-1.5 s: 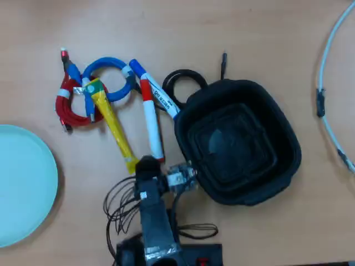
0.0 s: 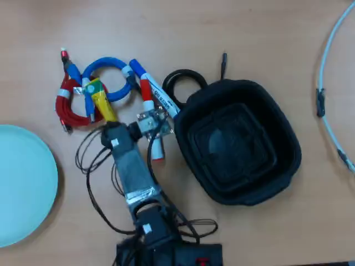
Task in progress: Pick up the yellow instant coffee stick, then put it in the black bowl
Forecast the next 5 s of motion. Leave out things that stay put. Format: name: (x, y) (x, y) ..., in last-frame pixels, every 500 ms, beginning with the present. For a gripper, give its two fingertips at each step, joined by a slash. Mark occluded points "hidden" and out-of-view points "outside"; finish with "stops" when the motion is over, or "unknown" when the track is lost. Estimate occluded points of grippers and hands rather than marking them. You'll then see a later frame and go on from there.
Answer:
yellow instant coffee stick: (114, 126) (114, 126) (114, 126) (116, 127) (118, 128) (120, 129) (122, 122) (124, 114) (150, 104) (192, 91) (240, 115)
gripper: (103, 136)/(125, 141) (99, 133)/(122, 131) (98, 131)/(119, 124) (99, 131)/(120, 127) (120, 133)/(120, 133) (118, 137)/(118, 137) (112, 137)/(112, 137) (104, 121)/(104, 121) (140, 99)/(140, 99) (188, 84)/(188, 84) (238, 104)/(238, 104)

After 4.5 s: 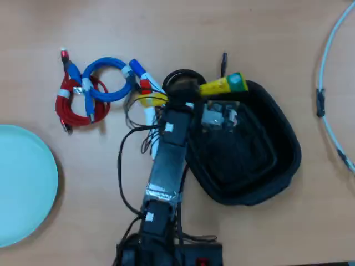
yellow instant coffee stick: (192, 91) (240, 115) (242, 129) (244, 140) (241, 140) (238, 141) (237, 141) (237, 142) (206, 147) (185, 147) (184, 140)
black square bowl: (237, 142) (237, 142) (237, 142) (237, 142) (237, 141) (237, 140) (237, 138) (237, 138) (204, 145) (183, 151) (183, 152)
red-capped marker: (151, 121) (151, 121) (151, 121) (151, 121) (151, 121) (151, 121) (151, 121) (151, 121) (140, 123) (133, 125) (134, 126)
blue-capped marker: (156, 91) (156, 91) (156, 91) (156, 91) (156, 91) (156, 91) (156, 91) (156, 91) (150, 83) (146, 76) (147, 75)
gripper: (188, 84)/(188, 84) (238, 104)/(238, 104) (250, 121)/(250, 121) (242, 134)/(242, 134) (233, 139)/(233, 139) (235, 129)/(231, 138) (234, 114)/(226, 135) (208, 106)/(205, 128) (171, 133)/(170, 152) (168, 144)/(166, 162) (170, 136)/(168, 153)

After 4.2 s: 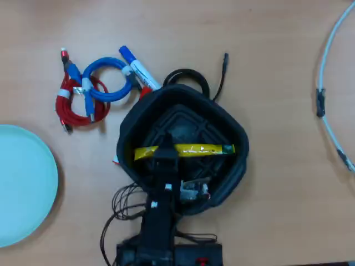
yellow instant coffee stick: (185, 150) (185, 144) (184, 138) (184, 132) (185, 142) (185, 151) (185, 156) stops
gripper: (168, 137)/(167, 155) (168, 144)/(166, 161) (179, 134)/(177, 150) (179, 120)/(178, 138) (174, 129)/(173, 151) (160, 131)/(160, 158) (153, 129)/(154, 159) (150, 129)/(152, 158) (132, 113)/(137, 141) (113, 121)/(122, 150) (84, 131)/(93, 161)

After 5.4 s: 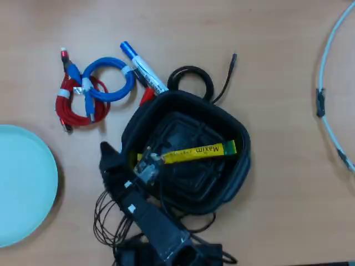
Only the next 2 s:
yellow instant coffee stick: (187, 155) (204, 151) (216, 150) (217, 156) (210, 164)
black square bowl: (186, 152) (204, 149) (217, 148) (217, 155) (211, 162)
coiled black cable: (189, 87) (191, 83) (192, 80) stops
gripper: (98, 143)/(104, 170) (136, 130)/(138, 156) (150, 140)/(151, 166) (134, 134)/(140, 157) (125, 140)/(134, 164)

